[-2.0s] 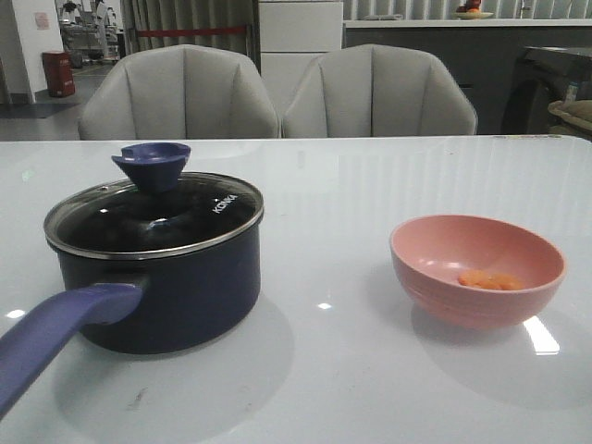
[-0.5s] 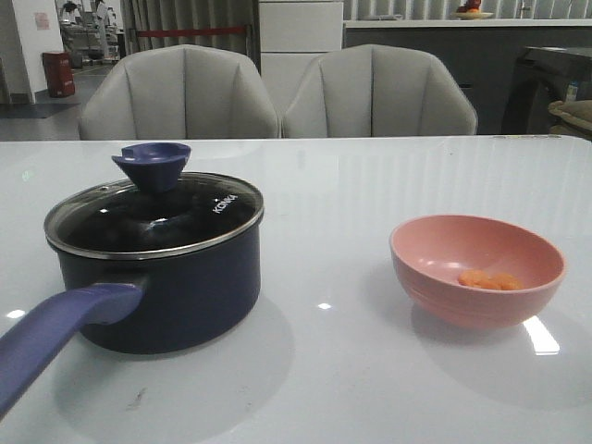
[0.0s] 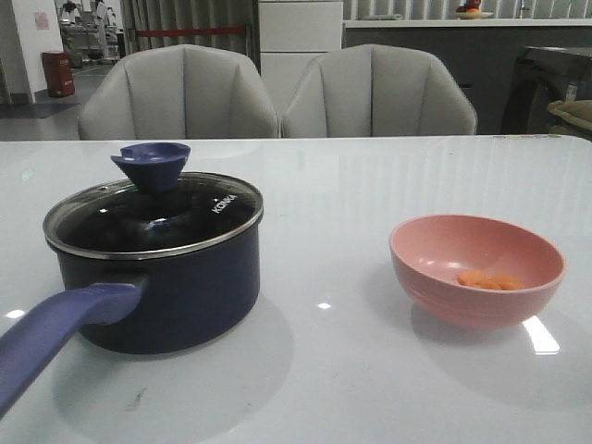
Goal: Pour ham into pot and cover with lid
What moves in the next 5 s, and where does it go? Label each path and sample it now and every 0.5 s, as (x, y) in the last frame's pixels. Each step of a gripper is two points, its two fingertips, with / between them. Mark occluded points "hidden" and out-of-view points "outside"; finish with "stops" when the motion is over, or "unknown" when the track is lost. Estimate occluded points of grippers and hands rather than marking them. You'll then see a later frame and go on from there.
glass lid with blue knob: (154, 209) (154, 209) (154, 209) (154, 209) (154, 209) (154, 209) (154, 209) (154, 209) (154, 209) (156, 201) (148, 162)
robot's left gripper: outside outside outside outside outside (113, 80)/(189, 70) (137, 133)/(209, 129) (141, 165)/(212, 163) (155, 171)/(214, 168) (158, 168)/(209, 165) (170, 129)/(219, 125)

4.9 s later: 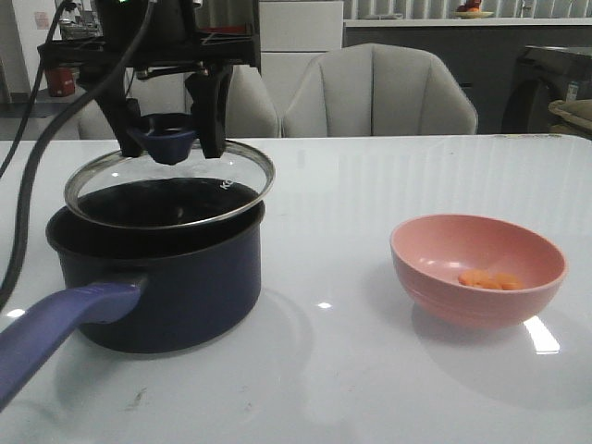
glass lid with blue knob: (170, 179) (85, 117) hidden (9, 287) stops
robot's left gripper: (169, 136)/(218, 132) (67, 67)/(116, 65) outside outside outside outside outside outside stops

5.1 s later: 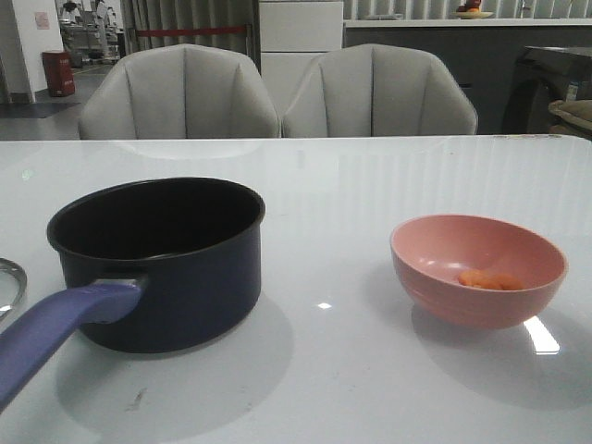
pink bowl: (478, 270) (478, 270) (476, 268) (460, 229) (358, 114) (222, 47) (151, 24) (143, 60) (201, 58) (319, 117) (446, 189)
ham slices: (490, 282) (490, 282) (487, 280) (471, 243) (366, 148) (232, 95) (171, 98) hidden hidden hidden hidden
robot's right gripper: outside (562, 218)/outside (538, 272)/(571, 273) (531, 255)/(551, 256) (413, 74)/(430, 72) outside outside outside (261, 27)/(280, 24) (388, 86)/(406, 87) (537, 172)/(557, 174)

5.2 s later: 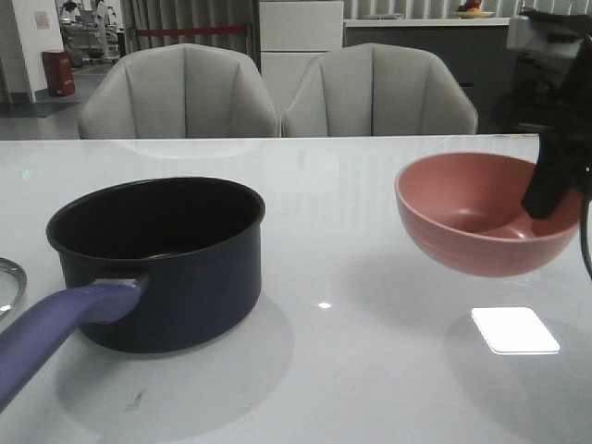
pink bowl: (488, 213) (487, 267) (485, 280) stops
robot's right gripper: (551, 209)/(571, 211) (538, 239)/(587, 243) (575, 113)/outside outside outside outside stops

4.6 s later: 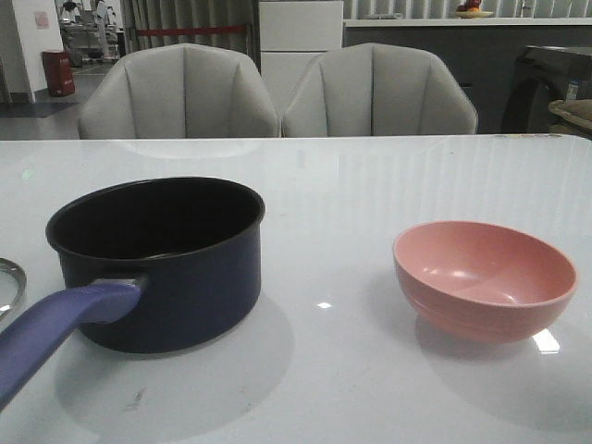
glass lid with blue knob: (9, 287) (9, 287) (9, 287) (9, 287) (10, 226) (62, 175) (119, 174) (136, 196) (142, 202) (158, 202) (169, 205)
robot's left gripper: outside outside outside outside outside (17, 114)/(64, 110) (115, 118)/(159, 116) (148, 154)/(192, 153) (154, 157)/(197, 156) (170, 157)/(214, 157) (177, 158)/(222, 159)

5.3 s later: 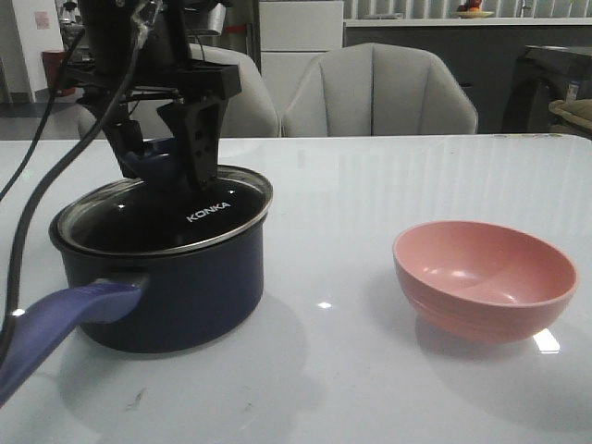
robot's left gripper: (169, 158)/(214, 161) (157, 166)/(217, 170) (138, 135)/(200, 140) outside outside outside stops

